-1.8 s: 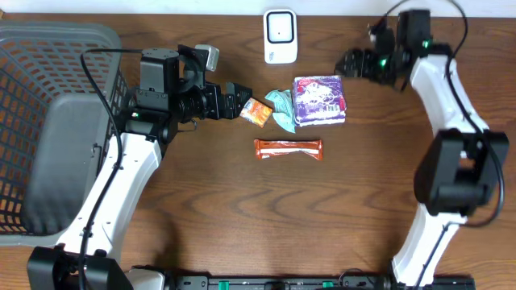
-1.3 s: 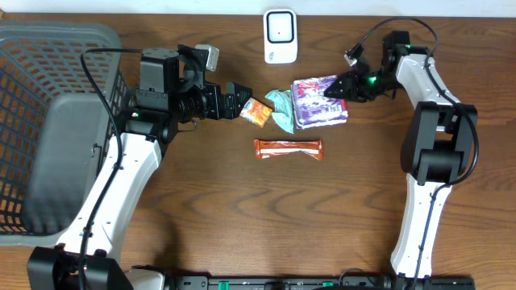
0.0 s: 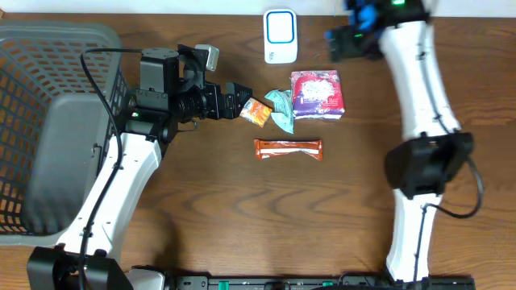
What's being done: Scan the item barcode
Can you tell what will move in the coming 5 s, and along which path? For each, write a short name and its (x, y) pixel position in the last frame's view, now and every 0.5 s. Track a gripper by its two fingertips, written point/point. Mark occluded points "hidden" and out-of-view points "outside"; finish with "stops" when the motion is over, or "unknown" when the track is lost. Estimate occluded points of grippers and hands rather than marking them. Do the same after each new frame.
purple and pink packet: (317, 95) (316, 96) (316, 37) (341, 35) (371, 52) (402, 68) (416, 86) (419, 83) stops
robot's right gripper: (331, 55)/(369, 51) (324, 95)/(337, 98) (328, 33)/(329, 33) (284, 14)/(285, 14) (307, 13)/(308, 13) (410, 61)/(412, 63) (406, 66)/(439, 89) (317, 80)/(360, 85) (300, 92)/(341, 95) (308, 62)/(347, 70) (280, 96)/(311, 97)

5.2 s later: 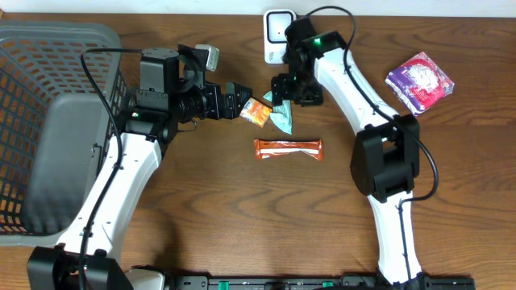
teal wrapped snack: (280, 110) (280, 110) (334, 92) (333, 98) (333, 102) stops
small orange packet: (256, 112) (256, 112) (256, 112) (256, 112) (256, 112) (256, 112) (256, 113) (267, 103) (307, 63) (320, 53) hidden
robot's left gripper: (218, 87)/(249, 91) (218, 87)/(249, 91) (218, 87)/(249, 91) (218, 87)/(249, 91) (218, 83)/(250, 88) (211, 99)/(243, 97) (168, 113)/(205, 101) stops
robot's right gripper: (273, 104)/(298, 104) (279, 111)/(288, 110) (335, 92)/(340, 97) (352, 76)/(381, 83) (363, 65)/(396, 80) (359, 61)/(387, 74) (258, 93)/(276, 89) (259, 113)/(259, 113) (317, 39)/(317, 39) (326, 42)/(326, 42) (333, 9)/(333, 9)

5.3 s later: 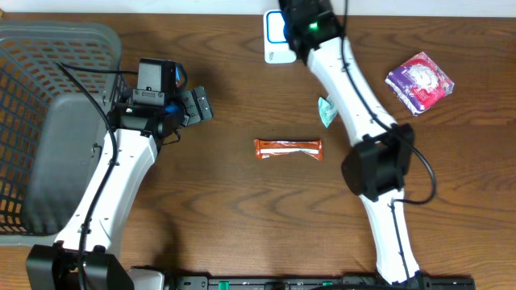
teal wrapped snack: (333, 102) (333, 102) (333, 102) (333, 102) (333, 102) (333, 102) (333, 102) (333, 102) (336, 104) (337, 96) (335, 82)
small orange packet: hidden hidden (377, 14) (406, 63) (385, 62) (388, 64) hidden (388, 64) stops
robot's right gripper: (312, 8)/(312, 8) (283, 26)/(283, 26) (383, 14)/(383, 14) (404, 49)/(419, 56) (336, 45)/(368, 54) (323, 36)/(358, 40) (307, 46)/(343, 48) (301, 84)/(339, 80) (310, 102)/(345, 99) (324, 108)/(360, 106) (339, 101)/(365, 111)

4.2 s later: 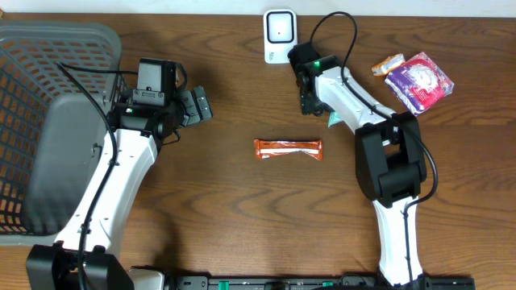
teal wrapped snack: (338, 105) (336, 91) (334, 77) (320, 59) (278, 38) (320, 60) (362, 83) (370, 88) stops
small orange packet: (388, 64) (388, 64) (388, 64) (388, 64) (388, 64) hidden hidden (375, 61) stops
red candy bar: (289, 149) (289, 149) (289, 149) (289, 149) (289, 149) (289, 149) (289, 149) (289, 149) (289, 151) (294, 138) (305, 108)
robot's right gripper: (318, 106)/(350, 103) (341, 94)/(378, 99) (337, 103)/(350, 109) (318, 30)/(318, 30) (279, 27)/(280, 27) (391, 43)/(400, 47) (325, 76)/(349, 80) (285, 139)/(305, 122) (285, 151)/(299, 136) (296, 127)/(296, 127) (318, 108)/(326, 106)

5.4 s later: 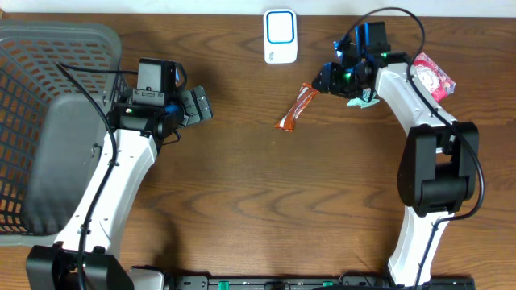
red candy bar: (298, 107) (291, 106) (327, 90) (314, 105) (309, 115) (300, 123) (283, 45) (356, 57) (389, 68) hidden (389, 68)
robot's right gripper: (313, 85)/(327, 89) (287, 110)/(291, 112) (330, 89)/(330, 89) (323, 121)/(324, 121) (295, 95)/(316, 89) (295, 120)/(300, 119) (283, 18)/(283, 18) (356, 32)/(356, 32) (378, 40)/(422, 44) (324, 44)/(377, 43) (403, 112)/(473, 115)

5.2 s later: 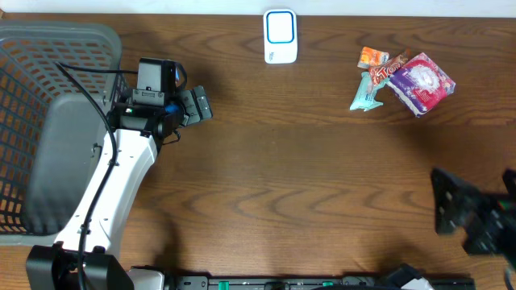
robot's left gripper: (166, 114)/(203, 101) (166, 114)/(203, 101) (166, 114)/(203, 101) (166, 114)/(203, 101) (166, 114)/(203, 101) (166, 114)/(203, 101) (166, 114)/(203, 101) (164, 125)/(202, 113) (157, 156)/(197, 151) (149, 173)/(189, 173) (134, 161)/(176, 163)
robot's right gripper: (434, 162)/(500, 165) (409, 198)/(466, 192) (372, 144)/(428, 135) (381, 162)/(432, 157) (372, 163)/(418, 157) (365, 167)/(408, 162) stops

